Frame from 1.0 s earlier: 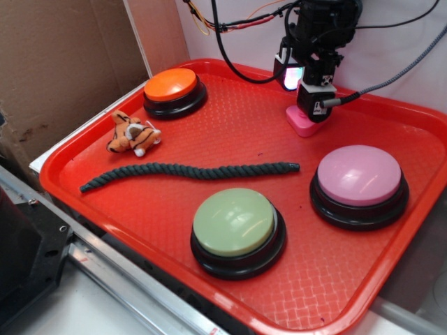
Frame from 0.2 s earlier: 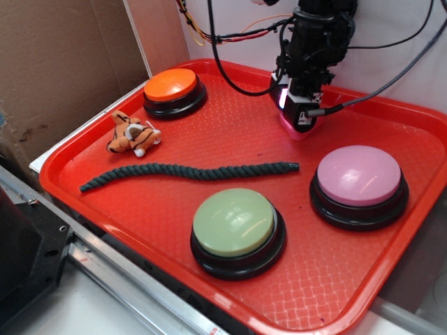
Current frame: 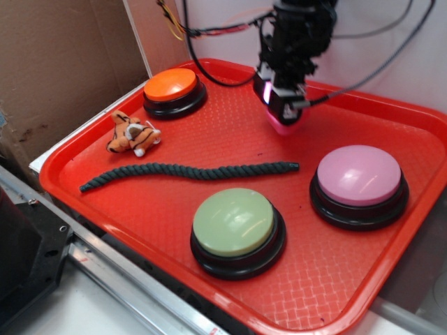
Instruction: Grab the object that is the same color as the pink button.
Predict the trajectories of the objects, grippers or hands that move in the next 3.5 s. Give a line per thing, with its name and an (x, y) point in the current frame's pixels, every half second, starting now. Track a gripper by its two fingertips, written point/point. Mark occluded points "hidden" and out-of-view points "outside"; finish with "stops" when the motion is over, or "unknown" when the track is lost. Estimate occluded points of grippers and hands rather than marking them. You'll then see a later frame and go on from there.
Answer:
small pink plastic block: (286, 114) (244, 33) hidden hidden hidden hidden hidden hidden
robot's right gripper: (277, 100)/(289, 112) (205, 15)/(223, 24) outside outside outside outside outside outside

